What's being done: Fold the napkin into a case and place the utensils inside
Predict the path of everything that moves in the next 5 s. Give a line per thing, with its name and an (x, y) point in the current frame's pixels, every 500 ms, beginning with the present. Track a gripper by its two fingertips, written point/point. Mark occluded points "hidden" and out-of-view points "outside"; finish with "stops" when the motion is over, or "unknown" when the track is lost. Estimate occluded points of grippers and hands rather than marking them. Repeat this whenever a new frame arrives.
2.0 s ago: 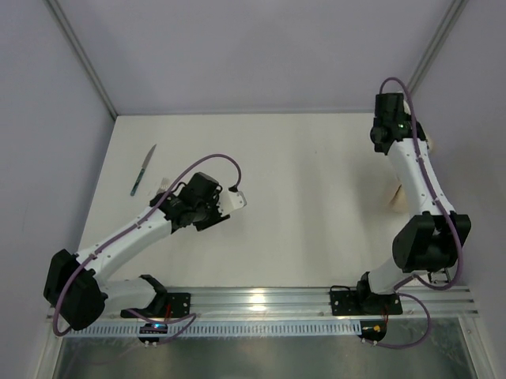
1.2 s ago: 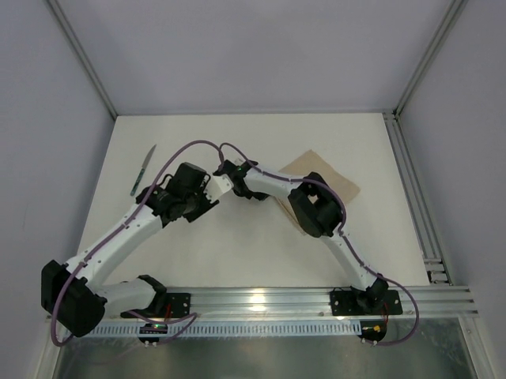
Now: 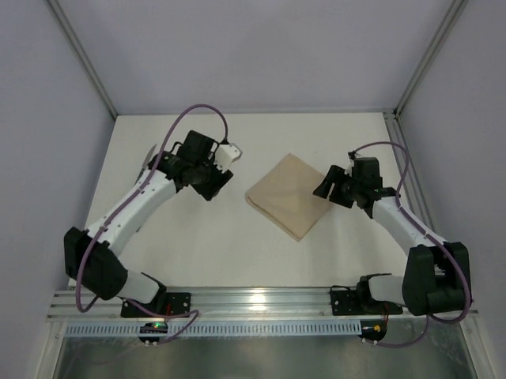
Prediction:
beige cloth napkin: (294, 197) (294, 197) (293, 195) (293, 193) (288, 190) (274, 186) stops
robot's left gripper: (207, 183)/(218, 194) (233, 188)/(245, 197) (238, 187)/(251, 195) (246, 189)/(246, 189) (241, 185)/(241, 185) (212, 168)/(225, 177) (289, 185)/(295, 207) (292, 191)/(296, 207) (293, 200)/(293, 200) (292, 192)/(292, 192) (289, 196)/(289, 196)
robot's right gripper: (313, 193)/(328, 199) (322, 197)/(331, 209) (324, 190)/(331, 201) (328, 188)/(334, 196) (329, 181)/(336, 189) (329, 182)/(340, 191) (326, 189)/(337, 197) (325, 193)/(336, 201) (323, 199)/(331, 206) (305, 209)/(306, 210) (300, 202)/(301, 203)

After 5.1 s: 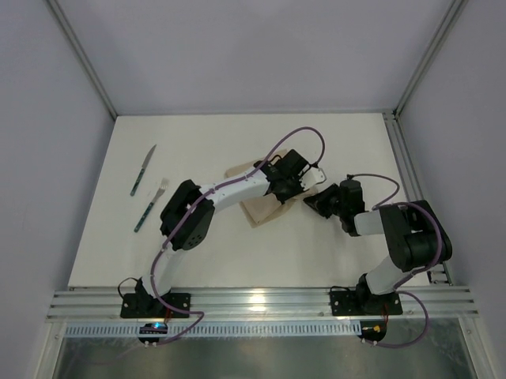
robot's left gripper: (288, 197)/(288, 197) (287, 198)/(288, 199) (286, 200)/(286, 201) (283, 197)/(283, 198) (283, 198)/(284, 199) (282, 199)/(282, 200) (281, 202)/(282, 205) (278, 210)/(281, 220) (276, 205)/(279, 215) (245, 212)/(249, 219) (247, 219)/(251, 227)
robot's right gripper: (305, 199)/(306, 200) (328, 196)/(331, 200) (316, 199)/(319, 202) (305, 200)/(310, 203) (301, 191)/(307, 194) (303, 191)/(303, 191) (308, 195)/(312, 197) (326, 194)/(334, 197) (303, 192)/(304, 192) (303, 204)/(303, 204) (307, 192)/(317, 194)

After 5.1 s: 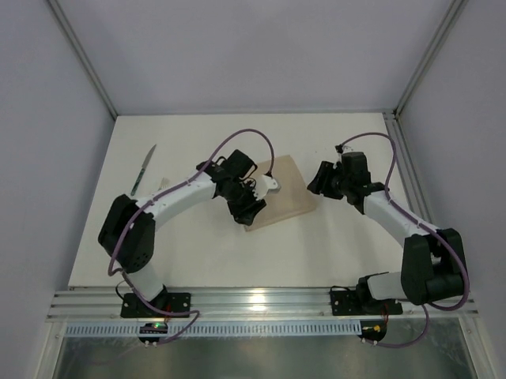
beige cloth napkin: (270, 193) (270, 193) (270, 193) (266, 197) (253, 208) (247, 217) (247, 217) (247, 217) (248, 216) (247, 218) (246, 220)
robot's left gripper: (247, 215)/(251, 224) (212, 170)/(224, 177) (222, 170)/(232, 176) (228, 183)/(228, 183) (211, 218)/(211, 218) (197, 237)/(202, 244) (205, 231)/(208, 249) (212, 230)/(206, 250) (213, 235)/(213, 235) stops
robot's right gripper: (308, 188)/(320, 191) (310, 200)/(320, 205) (307, 199)/(314, 203) (308, 197)/(310, 199) (306, 180)/(316, 183) (276, 208)/(284, 207) (275, 225)/(283, 225) (274, 221)/(281, 222) (275, 221)/(282, 221) (277, 223)/(286, 208) (267, 268)/(271, 245)

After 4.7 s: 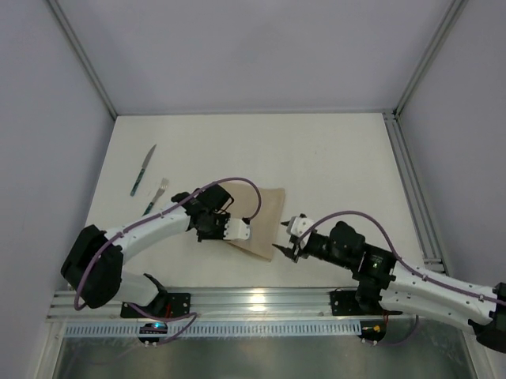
robot's left gripper: (214, 237)/(214, 237) (213, 239)/(213, 239) (213, 240)/(213, 240) (211, 242)/(211, 242) (209, 247)/(209, 247) (209, 249)/(208, 257) (215, 239)/(213, 261) (224, 234)/(224, 260) (225, 246)/(225, 246) stops
robot's right gripper: (272, 243)/(280, 224) (264, 268)/(269, 245) (255, 263)/(259, 248) (257, 256)/(257, 256) (257, 262)/(257, 262) (264, 253)/(264, 253) (266, 252)/(266, 252) (265, 251)/(265, 251) (265, 250)/(266, 247) (266, 255)/(271, 235) (262, 267)/(271, 242)

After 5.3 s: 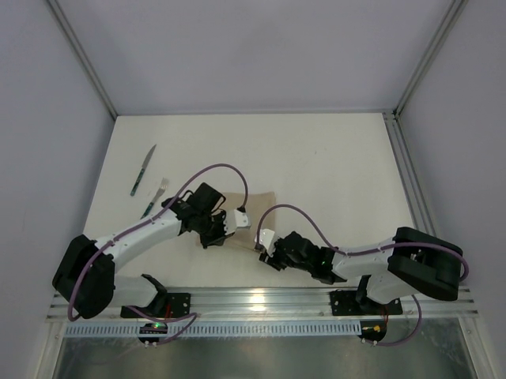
robot's left gripper: (222, 244)/(222, 244) (216, 253)/(216, 253) (220, 238)/(220, 239) (221, 234)/(221, 234) (220, 231)/(220, 231) (217, 227)/(217, 227) (218, 224)/(218, 224) (220, 226)/(220, 226) (219, 225)/(220, 226) (216, 215)/(219, 221) (206, 221)/(206, 222)
robot's right gripper: (262, 256)/(266, 246) (260, 258)/(260, 257) (263, 251)/(263, 251) (264, 250)/(267, 244) (264, 222)/(265, 221) (263, 226)/(263, 226) (264, 225)/(265, 224) (270, 204)/(279, 201) (261, 228)/(270, 222) (266, 227)/(266, 227) (266, 227)/(266, 227)

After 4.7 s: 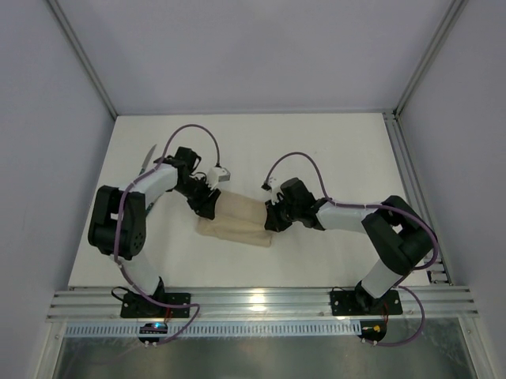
robot's left gripper: (210, 212)/(214, 218) (205, 222)/(205, 223) (201, 206)/(207, 215) (212, 214)/(213, 216) (214, 222)/(214, 222) (215, 226)/(215, 226) (212, 222)/(214, 227) (220, 230)/(220, 231) (213, 238)/(214, 240) (204, 234)/(205, 236) (206, 230)/(209, 234)
robot's right gripper: (266, 227)/(266, 227) (265, 228)/(266, 227) (265, 229)/(266, 228) (265, 229)/(267, 227) (260, 226)/(268, 220) (263, 242)/(264, 241) (262, 247)/(262, 246) stops

